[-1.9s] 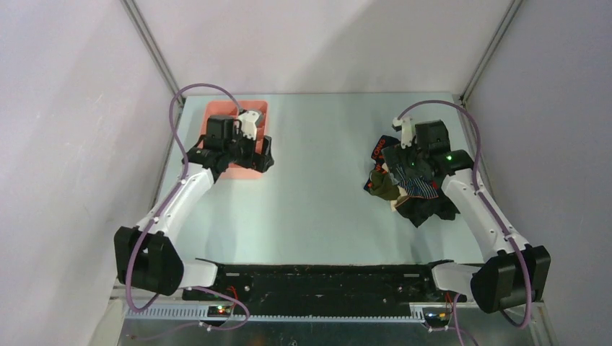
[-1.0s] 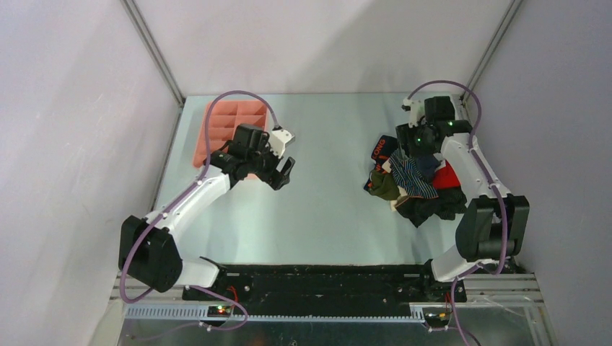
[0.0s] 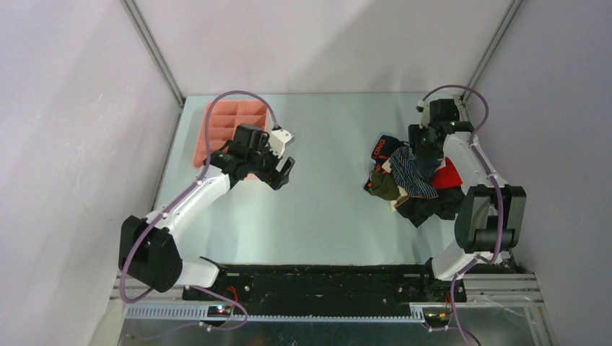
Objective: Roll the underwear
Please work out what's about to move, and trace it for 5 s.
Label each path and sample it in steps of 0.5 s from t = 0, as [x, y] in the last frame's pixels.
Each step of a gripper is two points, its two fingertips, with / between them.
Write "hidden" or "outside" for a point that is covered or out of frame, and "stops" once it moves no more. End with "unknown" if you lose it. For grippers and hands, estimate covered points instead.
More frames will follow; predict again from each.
navy striped underwear: [411, 175] [411, 175] [410, 175] [402, 173] [339, 164] [319, 169] stops
robot's left gripper: [270, 165]/[287, 180] [270, 166]/[287, 181] [270, 166]/[287, 182] [270, 166]/[287, 181] [265, 160]/[283, 175] [259, 161]/[276, 176] [299, 183]/[301, 197] [310, 179]/[310, 197] [310, 178]/[309, 193] [310, 181]/[310, 181] [298, 172]/[298, 172]
robot's right gripper: [410, 158]/[423, 157] [412, 190]/[427, 183] [422, 188]/[422, 188] [393, 170]/[393, 170] [347, 132]/[347, 132] [367, 162]/[376, 163] [364, 173]/[371, 166] [364, 188]/[369, 175] [364, 189]/[366, 179] [359, 185]/[362, 173] [353, 188]/[354, 176]

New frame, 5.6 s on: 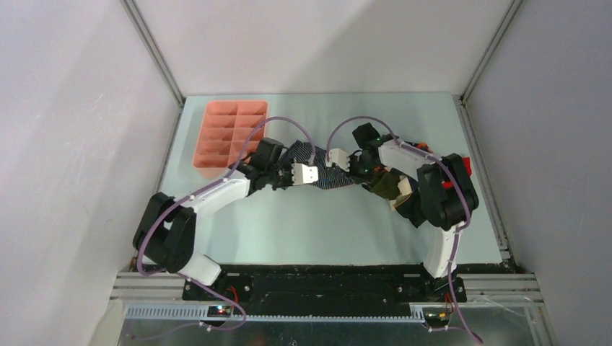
navy striped underwear: [319, 169] [323, 194] [321, 221] [321, 221] [322, 212] stops
robot's left gripper: [292, 177]/[292, 177] [280, 178]/[280, 178] [274, 198]/[274, 198] [276, 162]/[286, 166] [279, 184]/[285, 187] [269, 219]/[279, 219] [270, 227]/[275, 228] [295, 167]/[295, 167] [291, 187]/[291, 187] [289, 168]/[289, 168] [281, 163]/[281, 163]
robot's right gripper: [356, 182]/[356, 182] [351, 191]/[351, 191] [361, 219]/[361, 219] [349, 168]/[354, 165] [360, 186]/[365, 182] [360, 204]/[362, 203] [360, 218]/[364, 217] [367, 193]/[371, 191] [365, 193]/[369, 190] [363, 191]/[367, 189] [371, 175]/[376, 173]

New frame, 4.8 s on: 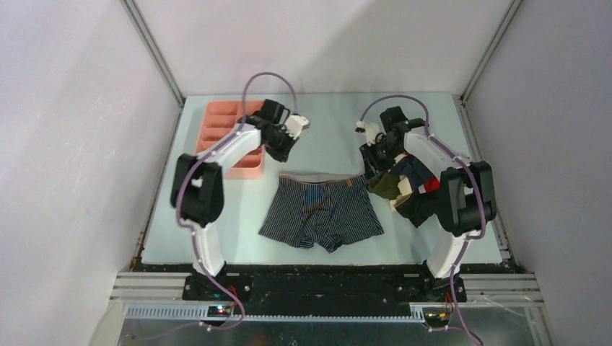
olive underwear with cream waistband: [386, 186] [391, 181] [400, 172] stops
red underwear: [447, 173] [451, 176] [459, 177] stops
dark underwear with orange lettering: [404, 150] [407, 147] [413, 143] stops
slate blue underwear: [417, 170] [422, 167] [433, 160] stops
robot's left gripper: [286, 160]/[286, 160] [279, 200]/[279, 200] [270, 223]/[270, 223] [273, 236]/[273, 236] [281, 178]/[281, 178] [288, 173]/[288, 173] [279, 169]/[289, 172] [277, 168]/[285, 178] [279, 175]/[282, 182] [280, 178]/[280, 178] [276, 178]/[276, 178]
robot's right gripper: [366, 180]/[371, 177] [394, 175]/[398, 174] [397, 159]/[403, 157] [372, 156]/[378, 153] [370, 203]/[376, 201] [367, 209]/[371, 207] [368, 214]/[372, 212] [370, 213]/[374, 211] [370, 213]/[374, 212] [373, 223]/[377, 222] [382, 224]/[383, 224]

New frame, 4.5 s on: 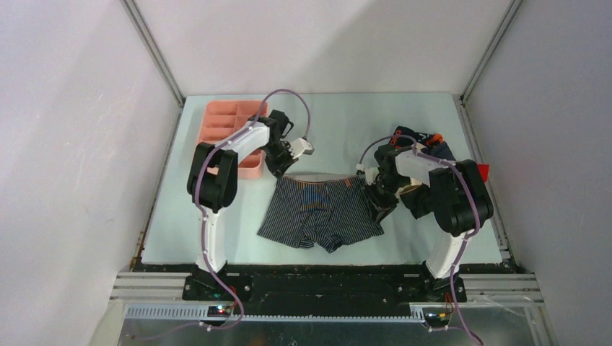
robot's left gripper: [280, 179]/[280, 179] [276, 178]/[276, 178] [279, 183]/[279, 183] [276, 175]/[284, 180] [269, 167]/[279, 177] [273, 174]/[276, 178] [275, 177]/[275, 177] [275, 177]/[275, 177] [280, 175]/[280, 175] stops
robot's right gripper: [373, 222]/[377, 221] [381, 224]/[382, 224] [377, 209]/[384, 207] [360, 180]/[371, 177] [358, 178]/[364, 177] [361, 179]/[363, 179] [365, 175]/[365, 175] [365, 177]/[365, 177] [345, 165]/[350, 161] [303, 192]/[305, 186] [282, 212]/[282, 205]

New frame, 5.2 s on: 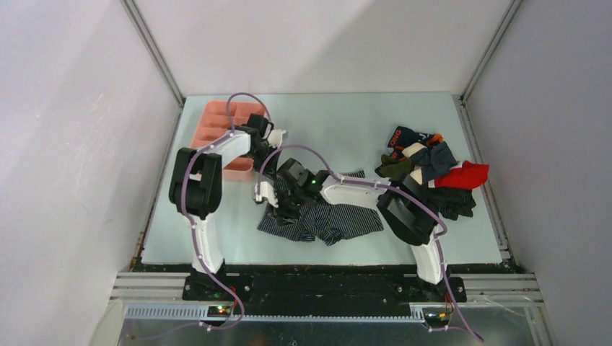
navy striped underwear: [320, 206] [319, 206] [319, 206] [319, 206] [319, 207] [318, 207] [322, 205] [331, 204] [334, 205] stops
robot's left gripper: [276, 179]/[276, 179] [274, 177]/[274, 177] [274, 178]/[274, 178] [274, 178]/[274, 178] [274, 178]/[274, 178] [274, 172]/[274, 172] [295, 152]/[295, 152] [325, 152]/[325, 152] [337, 158]/[337, 158] [346, 163]/[346, 163] [345, 165]/[345, 165]
robot's right gripper: [277, 225]/[276, 218] [258, 236]/[256, 227] [258, 239]/[256, 231] [257, 233]/[256, 225] [258, 231]/[257, 230] [252, 229]/[252, 229] [274, 209]/[274, 209] [306, 209]/[306, 209] [330, 214]/[330, 214] [342, 222]/[342, 222] [347, 223]/[347, 223]

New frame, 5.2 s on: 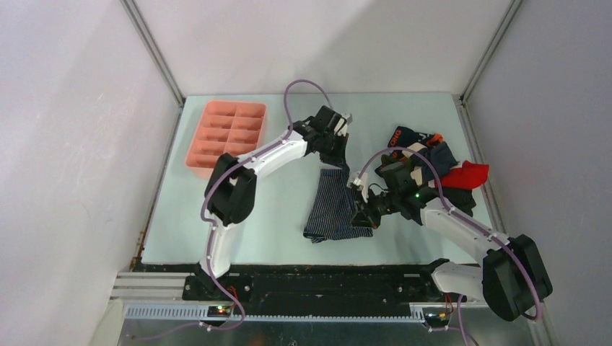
navy striped underwear: [338, 206] [338, 206] [339, 206] [340, 206] [340, 206] [340, 206] [341, 206] [341, 206] [328, 187] [323, 180] [323, 180]
robot's left gripper: [346, 167]/[346, 167] [349, 171]/[349, 171] [344, 164]/[344, 164] [351, 172]/[351, 172] [362, 157]/[374, 159] [311, 173]/[317, 176] [322, 200]/[323, 201] [321, 222]/[321, 223] [304, 183]/[305, 184] [295, 167]/[299, 171] [289, 175]/[294, 178]
robot's right gripper: [349, 224]/[349, 224] [351, 224]/[351, 224] [352, 224]/[352, 224] [355, 224]/[356, 223] [373, 212]/[377, 207] [370, 177]/[377, 177] [351, 171]/[351, 171] [364, 174]/[364, 174] [365, 173]/[368, 173] [360, 149]/[363, 149] [345, 156]/[345, 156]

